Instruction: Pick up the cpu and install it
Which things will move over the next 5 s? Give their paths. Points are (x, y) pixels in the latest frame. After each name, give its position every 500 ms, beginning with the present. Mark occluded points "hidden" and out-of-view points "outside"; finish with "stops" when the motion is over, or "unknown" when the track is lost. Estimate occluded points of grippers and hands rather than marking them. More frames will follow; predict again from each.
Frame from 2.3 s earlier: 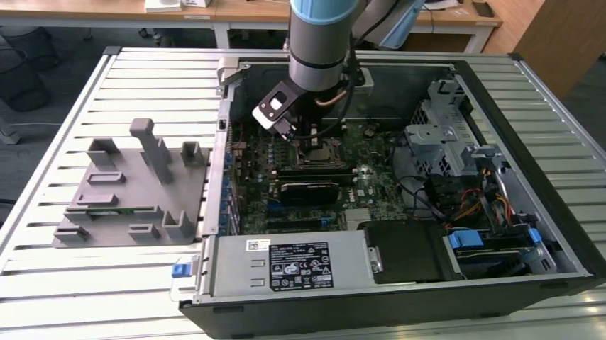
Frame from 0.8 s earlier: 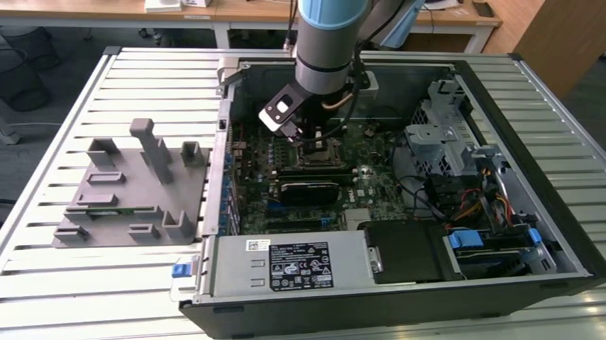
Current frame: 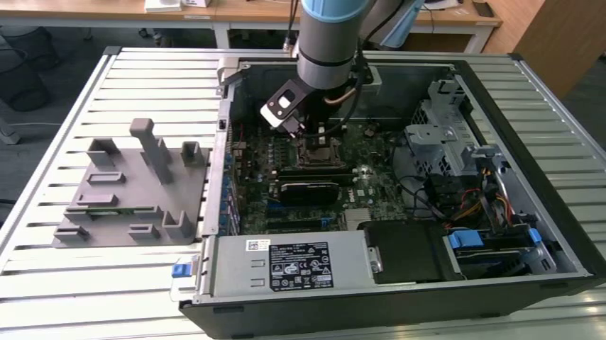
metal CPU socket lever: (313, 141) (307, 138) (300, 134) (294, 131) stops

